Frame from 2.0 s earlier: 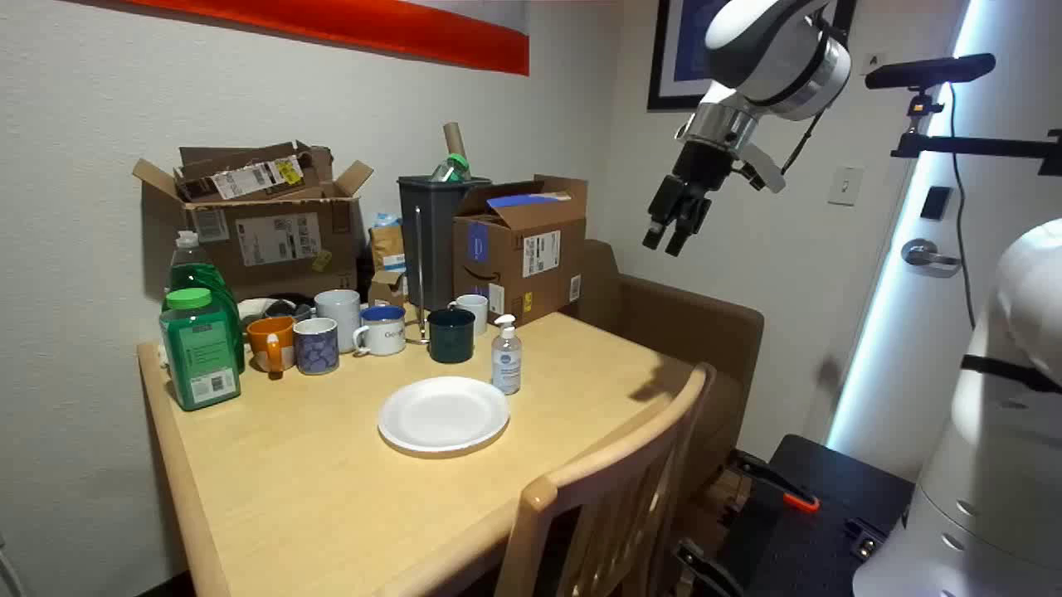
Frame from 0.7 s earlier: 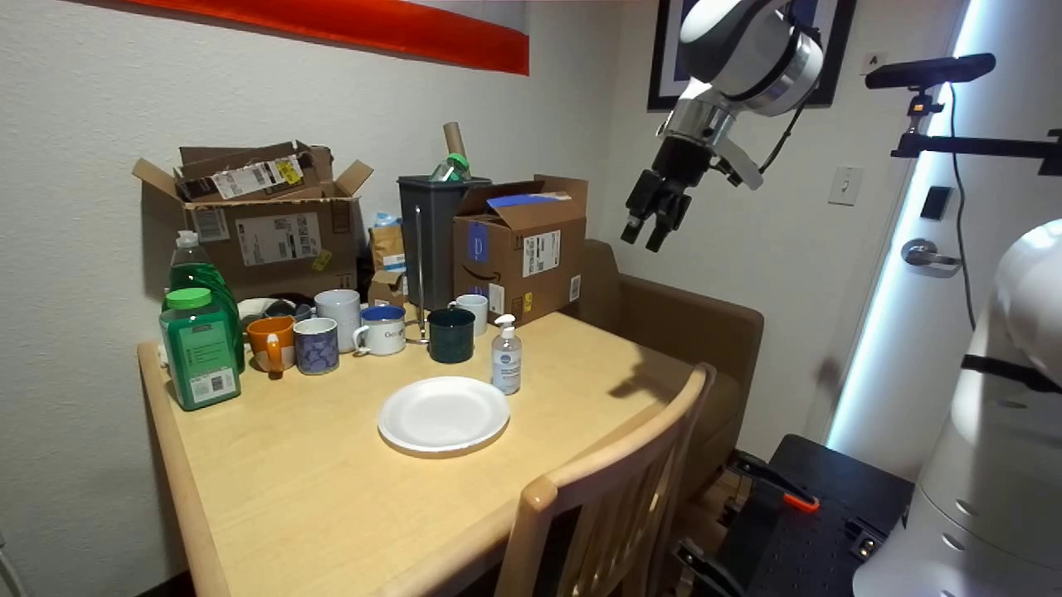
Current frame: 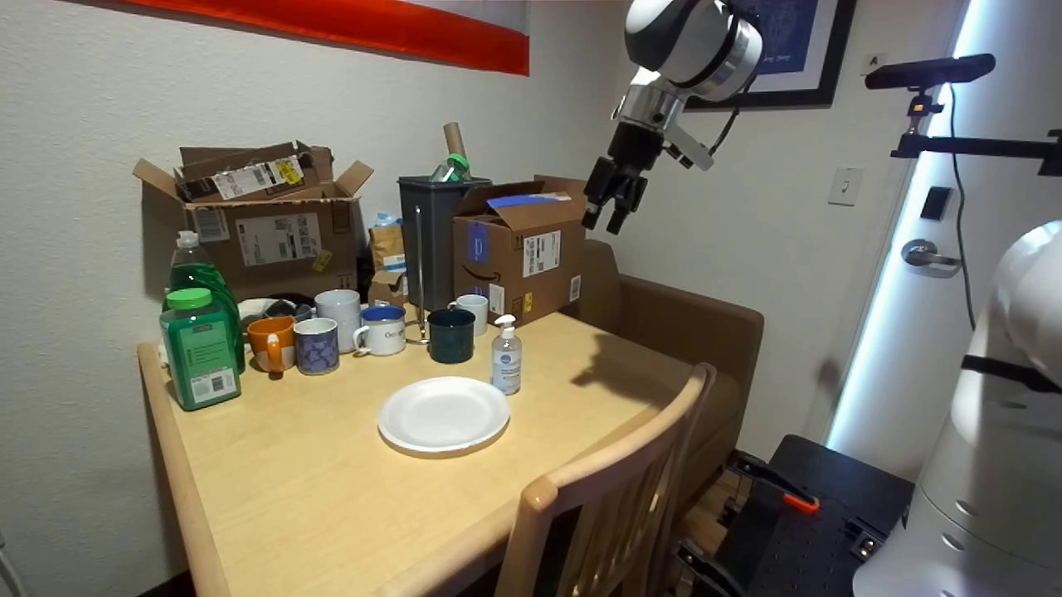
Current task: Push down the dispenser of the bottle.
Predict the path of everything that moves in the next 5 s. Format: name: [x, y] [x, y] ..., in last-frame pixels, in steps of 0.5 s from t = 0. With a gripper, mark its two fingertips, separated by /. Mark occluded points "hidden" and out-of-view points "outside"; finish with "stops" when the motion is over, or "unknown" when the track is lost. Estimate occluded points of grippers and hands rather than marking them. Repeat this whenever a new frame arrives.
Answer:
gripper: [611, 232]/[589, 228] [593, 224]/[572, 224] [583, 219]/[563, 222] [568, 223]/[557, 225] [550, 227]/[550, 227] [539, 233]/[539, 233] [531, 240]/[531, 240] [525, 251]/[525, 251] [524, 259]/[524, 259] stops

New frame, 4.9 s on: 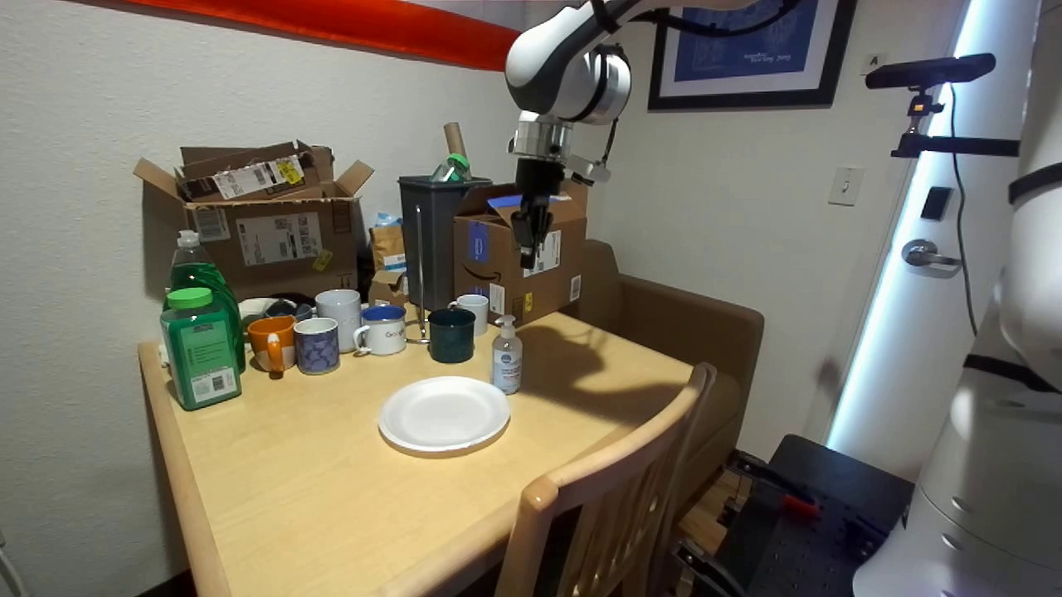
gripper: [527, 267]/[526, 267] [526, 267]/[526, 267] [526, 267]/[526, 267] [528, 277]/[527, 277] [520, 294]/[520, 294] [515, 309]/[515, 309] [518, 312]/[518, 312] [514, 315]/[514, 315] stops

